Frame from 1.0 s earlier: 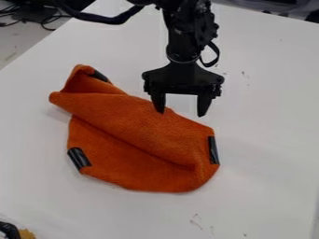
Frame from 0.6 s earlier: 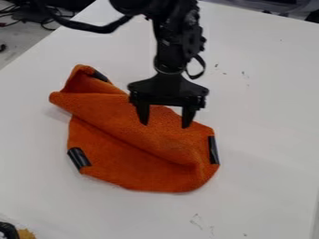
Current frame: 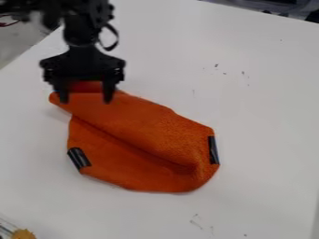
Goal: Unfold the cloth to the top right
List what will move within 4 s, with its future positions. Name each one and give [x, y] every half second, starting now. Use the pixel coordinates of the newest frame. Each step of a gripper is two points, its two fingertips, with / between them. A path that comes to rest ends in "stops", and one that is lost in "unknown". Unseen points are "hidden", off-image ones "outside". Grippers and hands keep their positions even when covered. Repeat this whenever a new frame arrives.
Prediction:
orange cloth with black tape: [138, 138] [138, 138] [138, 139] [139, 139] [141, 140] [146, 137] [178, 129] [185, 125] [185, 126]
black robot gripper: [65, 103]/[107, 103] [34, 104]/[72, 102] [48, 106]/[83, 103] [63, 112]/[92, 108] [73, 107]/[87, 106] [103, 85]/[113, 85] [193, 58]/[202, 59] [228, 75]/[236, 76] [235, 82]/[247, 85]

